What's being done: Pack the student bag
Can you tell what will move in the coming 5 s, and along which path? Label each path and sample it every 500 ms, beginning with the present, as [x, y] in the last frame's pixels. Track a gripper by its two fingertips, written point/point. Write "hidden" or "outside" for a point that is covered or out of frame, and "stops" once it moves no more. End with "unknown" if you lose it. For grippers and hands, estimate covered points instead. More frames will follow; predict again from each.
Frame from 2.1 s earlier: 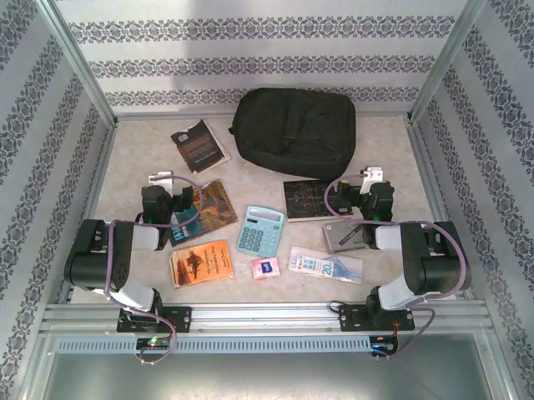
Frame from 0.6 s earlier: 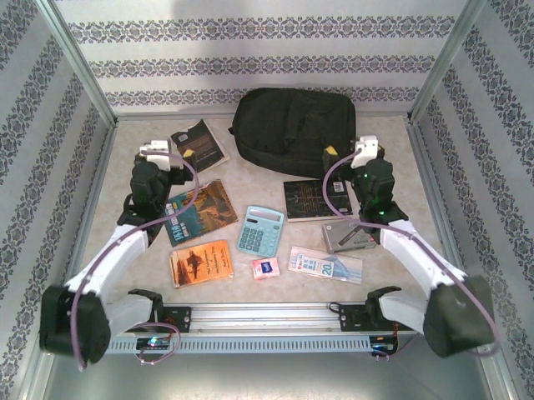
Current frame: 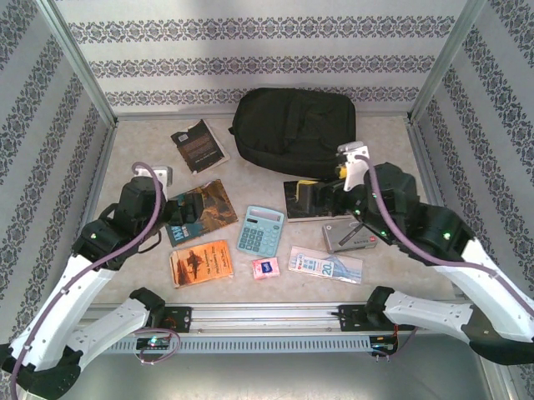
black backpack: [295, 132] [295, 132] [296, 130] [298, 129] [299, 138] [299, 164] [298, 189] [298, 194] [298, 194] [298, 193] [300, 190]
robot's left gripper: [164, 198]/[198, 198] [184, 219]/[215, 213] [191, 215]/[221, 209] [188, 215]/[218, 209] [176, 210]/[207, 204] [182, 200]/[212, 194] [196, 196]/[225, 191] [248, 201]/[275, 204] [263, 208]/[288, 212] [262, 209]/[288, 213] [266, 207]/[291, 208]
robot's right gripper: [302, 183]/[335, 171] [274, 158]/[305, 155] [242, 159]/[261, 149] [255, 146]/[256, 146] [271, 121]/[271, 121] [298, 179]/[299, 179] [292, 237]/[301, 224] [330, 213]/[344, 215] [318, 226]/[326, 239] [315, 229]/[320, 237] [315, 216]/[315, 217]

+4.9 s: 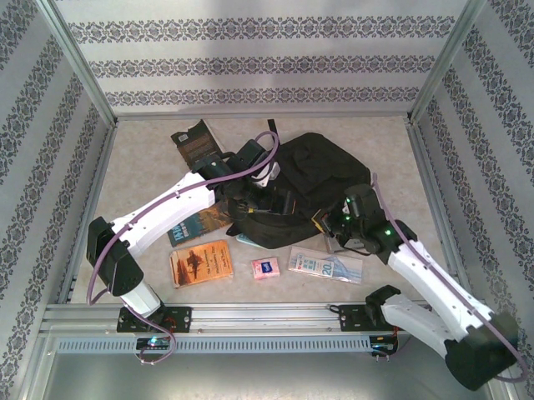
black backpack: [299, 190] [305, 188] [310, 186] [311, 185] [314, 184] [317, 183] [326, 179] [323, 167] [308, 156] stops
robot's left gripper: [263, 209]/[289, 211] [289, 201]/[305, 196] [298, 210]/[312, 203] [304, 210]/[316, 203] [313, 207]/[316, 205] [311, 205]/[311, 205] [293, 197]/[294, 197] [281, 185]/[281, 185] [294, 172]/[294, 172] [307, 168]/[307, 168] [308, 172]/[308, 171]
robot's right gripper: [315, 219]/[315, 220] [321, 215]/[321, 215] [322, 213]/[322, 214] [321, 212]/[321, 212] [321, 211]/[321, 212] [326, 215]/[327, 215] [334, 212]/[335, 212] [328, 194]/[329, 194] [322, 165]/[329, 171] [325, 177]/[333, 193] [313, 175]/[315, 184]

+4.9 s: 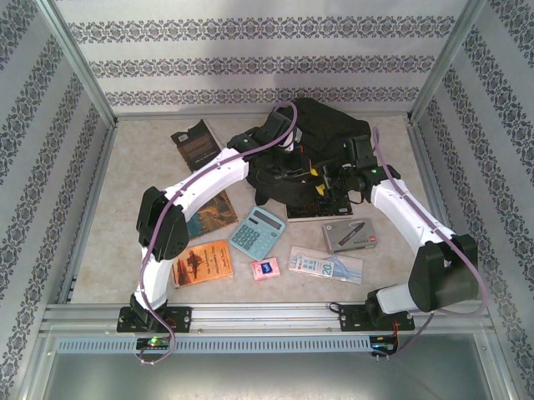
black backpack: [311, 152] [311, 155] [309, 155] [310, 154] [306, 151] [300, 148] [290, 153] [278, 163] [272, 168] stops
robot's left gripper: [308, 170]/[308, 170] [304, 177]/[304, 177] [295, 181]/[295, 181] [285, 180]/[285, 180] [282, 177]/[282, 177] [297, 162]/[297, 162] [314, 171]/[314, 171] [320, 171]/[320, 171] [312, 179]/[312, 179] [309, 180]/[309, 180] [293, 185]/[293, 185]
robot's right gripper: [313, 173]/[317, 186] [311, 184]/[313, 191] [310, 190]/[311, 190] [311, 190]/[311, 191] [311, 188]/[312, 188] [318, 167]/[323, 172] [311, 159]/[318, 166] [318, 155]/[330, 165] [316, 176]/[328, 186] [312, 186]/[312, 186] [311, 186]/[312, 186]

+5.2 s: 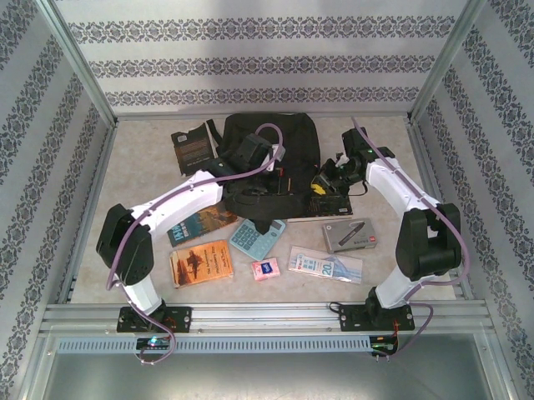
black backpack: [270, 167] [277, 163] [286, 160] [301, 157] [306, 162] [307, 162] [308, 162] [311, 162] [315, 162] stops
robot's left gripper: [287, 185]/[287, 185] [269, 180]/[269, 180] [271, 175]/[271, 175] [310, 171]/[310, 171] [320, 183]/[321, 183] [312, 186]/[313, 186] [293, 185]/[293, 185] [279, 173]/[280, 173] [296, 168]/[296, 168] [324, 177]/[324, 177] [322, 179]/[322, 179]
robot's right gripper: [314, 187]/[315, 188] [326, 185]/[326, 185] [329, 171]/[338, 181] [338, 173]/[346, 190] [327, 187]/[330, 194] [334, 191]/[334, 191] [336, 189]/[336, 190] [340, 182]/[340, 182] [344, 169]/[353, 181] [343, 184]/[348, 199] [330, 186]/[335, 195]

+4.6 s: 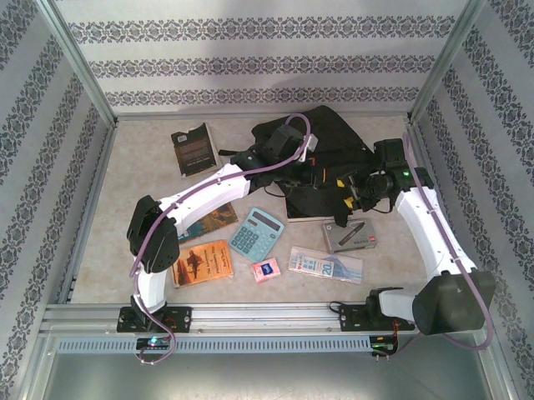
robot's left gripper: [323, 178]/[323, 178] [322, 179]/[322, 179] [322, 179]/[322, 179] [306, 185]/[306, 185] [291, 181]/[291, 181] [285, 174]/[285, 174] [282, 165]/[282, 165] [288, 154]/[288, 154] [301, 151]/[301, 151] [285, 164]/[285, 164] [273, 157]/[274, 157]
robot's right gripper: [340, 185]/[345, 199] [330, 185]/[335, 196] [325, 186]/[329, 195] [327, 198]/[327, 199] [323, 195]/[324, 196] [322, 191]/[322, 192] [321, 184]/[321, 185] [320, 178]/[320, 179] [312, 181]/[313, 182] [316, 191]/[316, 191] [321, 191]/[321, 191]

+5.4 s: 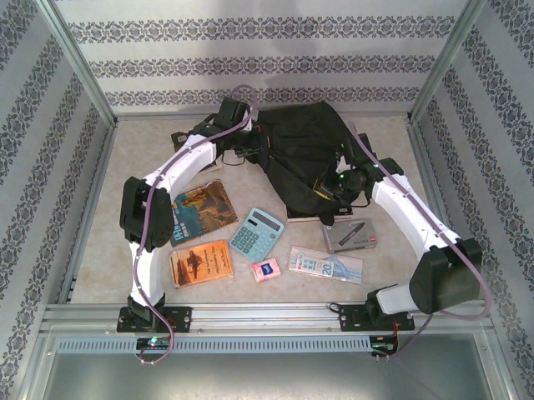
black backpack: [308, 156] [293, 153] [288, 153] stops
robot's left gripper: [265, 145]/[265, 145] [240, 133]/[243, 132] [229, 138]/[245, 133] [261, 171]/[275, 196] [269, 166]/[275, 190] [273, 166]/[277, 178] [278, 161]/[278, 161] [283, 144]/[284, 144] [283, 150]/[289, 158] [286, 155]/[287, 157] [272, 107]/[273, 107]
robot's right gripper: [317, 191]/[318, 192] [298, 183]/[316, 194] [307, 191]/[326, 197] [327, 192]/[347, 198] [332, 204]/[355, 207] [332, 212]/[353, 214] [332, 210]/[354, 212] [318, 180]/[329, 190] [300, 167]/[306, 174] [299, 162]/[305, 169] [333, 162]/[345, 174]

